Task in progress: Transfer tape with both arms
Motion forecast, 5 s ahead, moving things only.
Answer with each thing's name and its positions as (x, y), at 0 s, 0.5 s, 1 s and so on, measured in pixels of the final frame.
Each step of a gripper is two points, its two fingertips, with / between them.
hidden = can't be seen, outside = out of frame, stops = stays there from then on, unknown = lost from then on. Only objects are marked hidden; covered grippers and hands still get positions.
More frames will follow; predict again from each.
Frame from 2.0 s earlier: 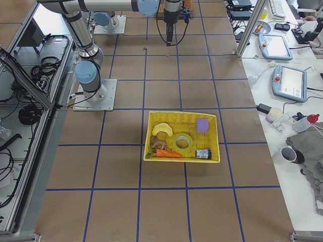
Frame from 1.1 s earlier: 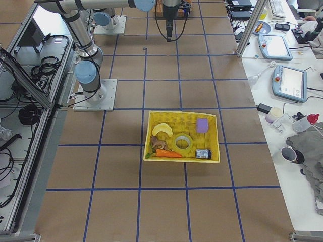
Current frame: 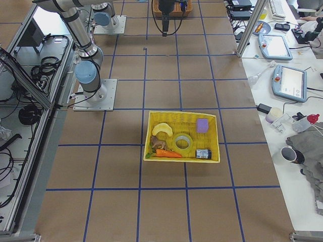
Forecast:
yellow tape roll: (182, 143) (182, 143) (182, 143) (182, 143) (182, 143) (182, 143) (182, 143) (182, 143) (183, 142) (188, 130) (190, 109)
left gripper: (165, 36)/(165, 35) (162, 37)/(162, 36) (167, 45)/(167, 44) (173, 55)/(173, 53) (178, 65)/(178, 63) (181, 92)/(182, 90) (184, 119)/(185, 116) (186, 140)/(187, 137) (184, 138)/(185, 136) (187, 124)/(188, 122) (189, 104)/(190, 102)

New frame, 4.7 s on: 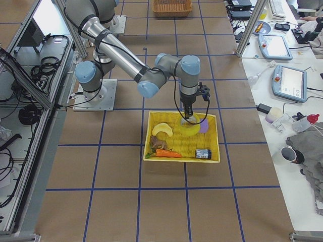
yellow tape roll: (189, 126) (190, 101) (191, 76) (192, 52) (192, 50) (192, 50) (192, 50) (192, 50) (192, 50) (191, 43) (190, 33)
left gripper: (188, 119)/(189, 117) (190, 96)/(190, 94) (191, 72)/(191, 70) (193, 48)/(193, 47) (192, 45)/(192, 42) (189, 46)/(189, 43) (184, 48)/(185, 45) (181, 49)/(181, 46) (178, 47)/(178, 45) (176, 44)/(177, 42) (176, 41)/(176, 38)
right gripper: outside outside outside outside outside outside outside (180, 37)/(180, 35) (189, 46)/(189, 43) (190, 40)/(190, 38) (190, 31)/(190, 29)

